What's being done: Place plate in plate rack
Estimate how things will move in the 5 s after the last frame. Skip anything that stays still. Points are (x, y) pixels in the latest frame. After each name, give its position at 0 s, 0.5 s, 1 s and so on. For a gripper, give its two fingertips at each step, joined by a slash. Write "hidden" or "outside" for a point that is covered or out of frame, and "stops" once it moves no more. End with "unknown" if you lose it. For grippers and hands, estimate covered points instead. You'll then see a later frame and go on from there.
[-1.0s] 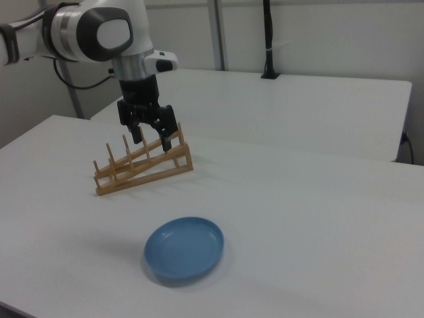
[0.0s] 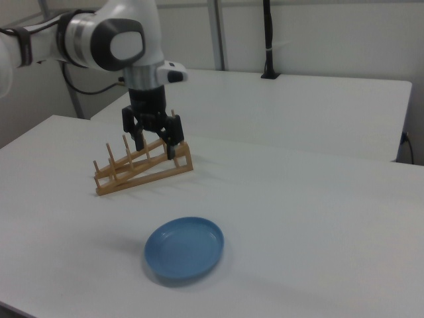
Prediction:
blue plate: (184, 248) (184, 248) (184, 247) (184, 242) (187, 208) (192, 149) (195, 99) (185, 98) (174, 98) (171, 105) (171, 113)
black robot gripper: (140, 150)/(171, 158) (172, 191)/(201, 198) (201, 228)/(227, 232) (211, 239)/(223, 242) (216, 209)/(222, 210) (217, 143)/(222, 144) (215, 87)/(220, 87) (199, 85)/(203, 84) (182, 83)/(185, 81) (167, 93)/(176, 90) (152, 106)/(170, 103)

